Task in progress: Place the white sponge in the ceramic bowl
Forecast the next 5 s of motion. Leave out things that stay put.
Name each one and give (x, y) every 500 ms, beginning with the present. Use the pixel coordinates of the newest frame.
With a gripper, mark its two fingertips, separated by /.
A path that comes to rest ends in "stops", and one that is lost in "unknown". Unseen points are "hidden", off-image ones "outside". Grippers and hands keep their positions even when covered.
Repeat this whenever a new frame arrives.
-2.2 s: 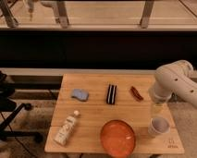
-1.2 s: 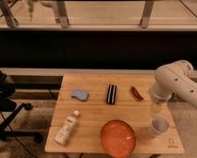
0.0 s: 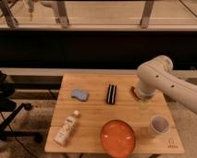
robot's right gripper: (142, 113)/(136, 91) (132, 110)/(125, 88) (125, 106)/(118, 85) (117, 103)/(110, 82) (112, 100)/(105, 80) (106, 97)/(99, 77) (103, 94)/(95, 75) (100, 92)/(92, 73) (98, 90)/(90, 72) (96, 90)/(87, 72) (93, 91)/(84, 74)

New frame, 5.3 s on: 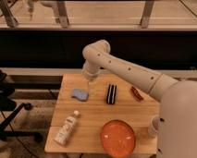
robot's right gripper: (91, 93)/(82, 76) (89, 95)/(80, 78) (88, 96)/(80, 80) (87, 98)/(79, 82) (85, 99)/(77, 84) (84, 99)/(76, 84) (84, 99)/(76, 84) (85, 98)/(77, 84) stops

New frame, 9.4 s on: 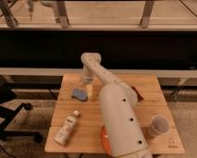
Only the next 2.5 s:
light blue sponge: (80, 95) (80, 95) (79, 95) (78, 94) (77, 92) (77, 90)
robot's right gripper: (88, 98)/(79, 85) (88, 98)/(79, 86) (88, 97)/(80, 87) (85, 94)/(83, 91) (84, 91)/(84, 90) (85, 89)/(84, 88)

